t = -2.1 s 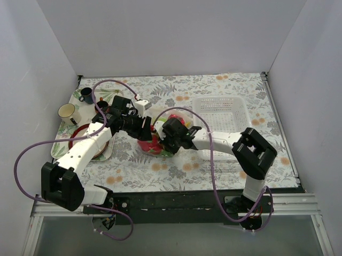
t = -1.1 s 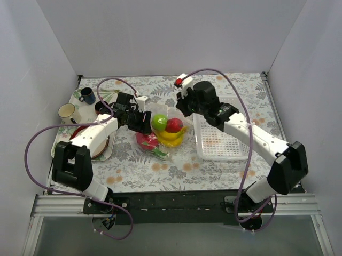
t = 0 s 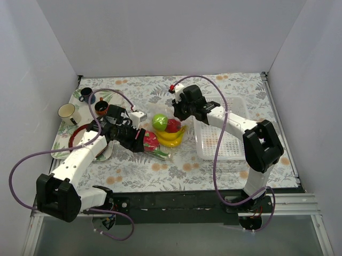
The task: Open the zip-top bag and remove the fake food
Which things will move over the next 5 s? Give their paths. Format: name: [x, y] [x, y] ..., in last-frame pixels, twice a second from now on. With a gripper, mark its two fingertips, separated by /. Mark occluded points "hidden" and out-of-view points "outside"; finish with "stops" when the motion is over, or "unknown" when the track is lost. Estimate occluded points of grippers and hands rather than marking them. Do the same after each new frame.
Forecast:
clear zip-top bag: [163, 133] [163, 135] [163, 140] [163, 142] [163, 142] [163, 142] [164, 142] stops
red bell pepper: [173, 125] [175, 134] [176, 149] [172, 154] [172, 154] [172, 154] [174, 151] [179, 145] [217, 121] hidden [229, 117]
yellow banana bunch: [170, 138] [168, 142] [162, 150] [158, 150] [158, 150] [158, 149] [158, 148] stops
green apple: [159, 122] [161, 125] [164, 132] [165, 134] stops
pink dragon fruit: [150, 143] [151, 137] [153, 129] [155, 128] [157, 128] [160, 127] stops
robot's left gripper: [136, 145]/[144, 150] [137, 143]/[144, 147] [138, 127]/[145, 130] [139, 125]/[146, 127] [143, 121]/[150, 124] [148, 124]/[155, 127] [147, 132]/[149, 133] [145, 133]/[146, 133] [145, 130]/[145, 131] [146, 127]/[149, 128] [146, 136]/[148, 137]
robot's right gripper: [174, 115]/[174, 115] [170, 129]/[170, 129] [166, 155]/[166, 155] [171, 153]/[176, 145] [173, 159]/[184, 145] [168, 159]/[178, 145] [170, 160]/[178, 149] [179, 150]/[189, 137] [218, 125]/[235, 121] [210, 124]/[229, 118] [183, 144]/[187, 141]

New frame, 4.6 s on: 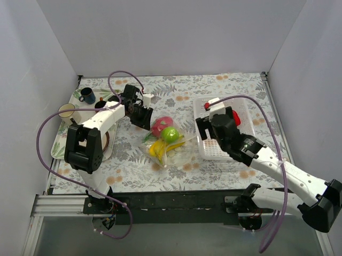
clear zip-top bag: [167, 142] [166, 141] [164, 140] [164, 140] [163, 140] [163, 140] [161, 139] stops
red bell pepper: [233, 118] [228, 117] [224, 117] stops
yellow banana bunch: [163, 148] [160, 149] [158, 149] [157, 149] [158, 148] [158, 148] [156, 147] [156, 146] [156, 146] [158, 145] [159, 144]
green apple: [169, 134] [167, 133] [164, 132] [160, 132] [161, 132] [161, 132] [161, 132] [160, 130] [159, 130] [157, 130] [155, 129]
robot's left gripper: [146, 128]/[150, 129] [146, 135]/[148, 136] [146, 136]/[146, 136] [145, 137]/[146, 137] [144, 137]/[145, 137] stops
robot's right gripper: [203, 126]/[222, 119] [183, 144]/[185, 142] [169, 156]/[180, 145] [157, 161]/[167, 147] [163, 146]/[170, 138] [163, 154]/[167, 149] [154, 158]/[159, 150] [153, 155]/[155, 152] [156, 148]/[158, 145] [170, 146]/[174, 142] [167, 141]/[172, 136]

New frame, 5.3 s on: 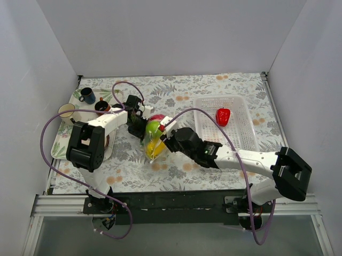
clear zip-top bag: [160, 137] [161, 137] [162, 138] [163, 138] [163, 136] [163, 137] [161, 138] [162, 118] [161, 135] [162, 128] [160, 132]
yellow banana bunch: [158, 145] [158, 145] [158, 145] [156, 145] [157, 144] [156, 146] [154, 148] [155, 130] [159, 148] [156, 138] [155, 142]
green apple: [154, 129] [154, 129] [155, 130] [166, 130] [174, 133] [175, 135] [173, 139] [172, 119] [175, 144] [169, 146] [167, 168]
pink dragon fruit: [156, 124] [156, 124] [157, 124] [162, 125] [163, 123] [161, 124] [162, 126] [160, 104] [159, 129] [164, 121] [164, 124]
robot's left gripper: [142, 138]/[143, 139] [143, 139]/[143, 139] [143, 138]/[143, 139] [148, 132]/[149, 132] [157, 123]/[158, 123] [156, 121]/[156, 122] [159, 118]/[159, 119] [160, 100]/[161, 101] [158, 109]/[158, 109] [159, 116]/[160, 117] [150, 127]/[150, 127]
robot's right gripper: [164, 139]/[169, 134] [161, 137]/[164, 133] [162, 148]/[171, 137] [158, 156]/[168, 142] [162, 159]/[172, 144] [168, 159]/[179, 144] [173, 160]/[185, 146] [175, 159]/[187, 146] [175, 160]/[186, 146] [176, 160]/[187, 146] [171, 157]/[182, 143]

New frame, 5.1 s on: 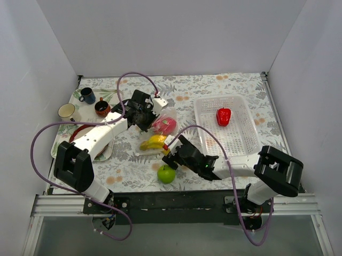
clear zip-top bag: [159, 133] [158, 139] [166, 137] [172, 136] [170, 137] [166, 139] [171, 143] [176, 148] stops
yellow banana bunch: [155, 143] [156, 149] [167, 144] [176, 144] [173, 146] [168, 148] [176, 152] [180, 156] [178, 159] [177, 160] [176, 160]
green apple: [166, 174] [174, 197] [188, 199] [186, 199] [184, 199] [189, 200] stops
pink dragon fruit: [164, 125] [161, 129] [168, 126] [176, 127] [172, 128] [166, 130] [171, 134] [177, 137] stops
robot's left gripper: [150, 127]/[151, 127] [150, 128]/[150, 129] [152, 126]/[153, 127] [159, 127]/[160, 128] [144, 131]/[144, 132] [141, 133]/[141, 133] [136, 130]/[137, 130] [138, 128]/[139, 128] [159, 129]/[159, 129] stops
robot's right gripper: [168, 157]/[178, 143] [170, 151]/[172, 149] [182, 147]/[185, 143] [195, 143]/[199, 140] [182, 146]/[185, 142] [178, 147]/[181, 144] [198, 150]/[202, 147] [197, 155]/[201, 152] [185, 162]/[196, 154] [184, 172]/[196, 161] [187, 173]/[192, 167]

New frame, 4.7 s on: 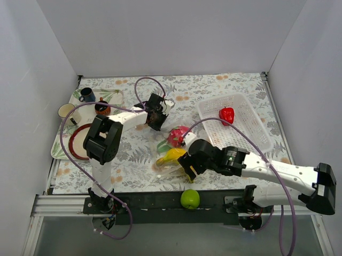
clear zip-top bag: [174, 149] [174, 150] [173, 148] [172, 145] [172, 145] [169, 144] [154, 137] stops
yellow banana bunch: [176, 160] [176, 160] [175, 158] [174, 155] [172, 154] [172, 154] [173, 155] [194, 125] [215, 110] [221, 124] [221, 127]
pink dragon fruit: [177, 137] [178, 137] [177, 136] [175, 134] [173, 132] [170, 131] [155, 125] [152, 123] stops
robot's left gripper: [159, 129]/[159, 129] [158, 128]/[159, 128] [151, 127]/[151, 127] [137, 131]/[138, 131] [145, 125]/[152, 129] [154, 133]/[155, 133] [137, 127]/[137, 128] [129, 128]/[130, 128] [130, 129]/[131, 129] stops
robot's right gripper: [185, 171]/[197, 159] [183, 181]/[191, 170] [186, 176]/[196, 164] [184, 158]/[188, 153] [183, 159]/[188, 155] [183, 160]/[187, 155] [184, 160]/[188, 155] [194, 150]/[199, 146] [228, 122]/[234, 122] [221, 123]/[240, 120] [188, 186]/[194, 169]

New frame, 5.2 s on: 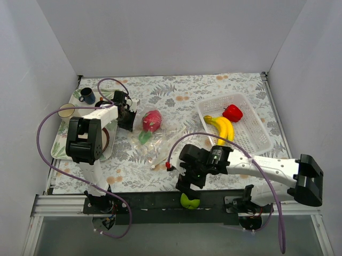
green apple: [190, 199] [190, 199] [189, 199] hidden [237, 130] [241, 126] [242, 128] [242, 130] stops
robot's left gripper: [132, 131]/[133, 131] [132, 130]/[132, 130] [131, 128]/[132, 129] [133, 128]/[133, 129] [133, 131]/[134, 131] [134, 128]/[135, 129] [135, 128]/[135, 128] [135, 129]/[136, 129] [147, 139]/[148, 140] [149, 142]/[149, 142] [148, 143]/[149, 144]
robot's right gripper: [189, 198]/[193, 181] [191, 207]/[194, 190] [188, 205]/[190, 195] [195, 134]/[207, 127] [229, 123]/[248, 122] [202, 118]/[217, 112] [178, 144]/[178, 144] [166, 145]/[166, 145] [154, 141]/[165, 132] [153, 137]/[163, 129] [164, 132]/[164, 132]

